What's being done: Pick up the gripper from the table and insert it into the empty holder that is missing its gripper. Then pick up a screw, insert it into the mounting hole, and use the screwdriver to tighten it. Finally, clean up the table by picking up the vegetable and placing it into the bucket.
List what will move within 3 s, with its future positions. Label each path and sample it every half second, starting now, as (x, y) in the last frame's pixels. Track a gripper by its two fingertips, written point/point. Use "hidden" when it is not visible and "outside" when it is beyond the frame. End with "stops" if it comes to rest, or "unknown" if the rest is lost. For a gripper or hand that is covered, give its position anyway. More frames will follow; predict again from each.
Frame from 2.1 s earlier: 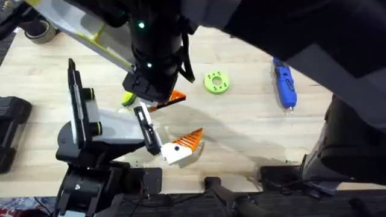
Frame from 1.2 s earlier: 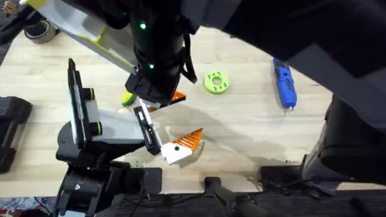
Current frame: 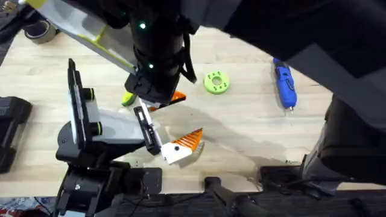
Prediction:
right gripper: (156, 106)/(160, 96) (156, 106)/(160, 96) (156, 107)/(160, 97) (156, 107)/(160, 97) (156, 107)/(160, 97) (155, 112)/(162, 92) (153, 119)/(164, 86)

